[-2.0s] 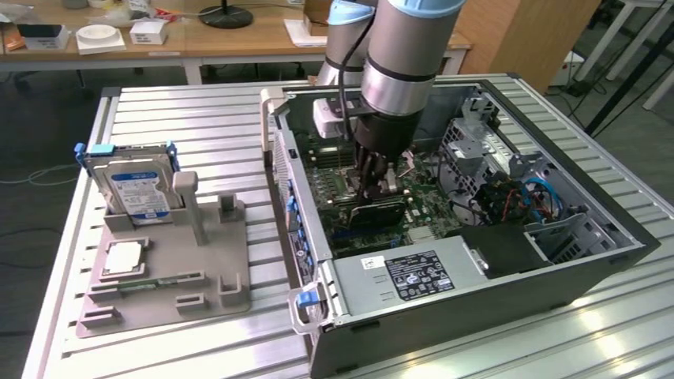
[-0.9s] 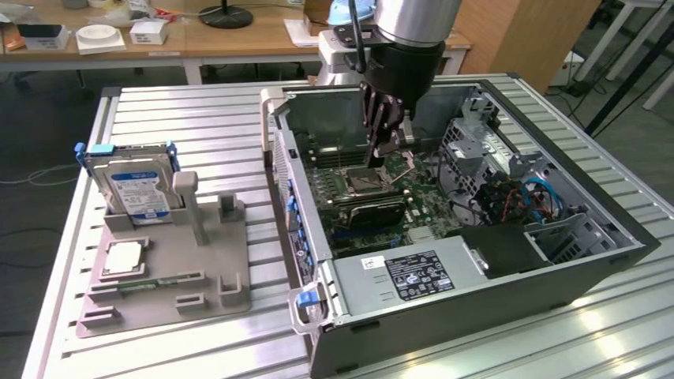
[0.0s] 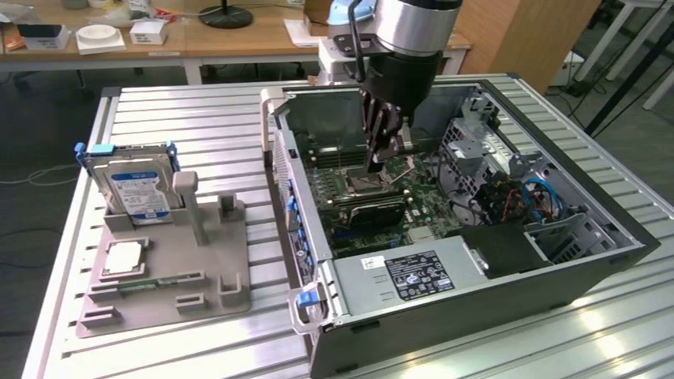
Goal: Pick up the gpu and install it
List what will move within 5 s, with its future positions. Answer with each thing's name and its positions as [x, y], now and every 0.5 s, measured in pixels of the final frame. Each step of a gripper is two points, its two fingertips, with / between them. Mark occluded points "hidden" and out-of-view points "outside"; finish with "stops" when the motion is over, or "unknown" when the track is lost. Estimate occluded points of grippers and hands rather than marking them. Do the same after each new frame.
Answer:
gripper: [372, 170]/[372, 170] [369, 174]/[369, 175] [357, 179]/[358, 179] [346, 184]/[346, 184] [340, 185]/[340, 186] [336, 187]/[337, 187] [335, 189]/[335, 189] [329, 193]/[329, 193] [328, 195]/[328, 195] [327, 195]/[327, 195] [322, 195]/[322, 195]

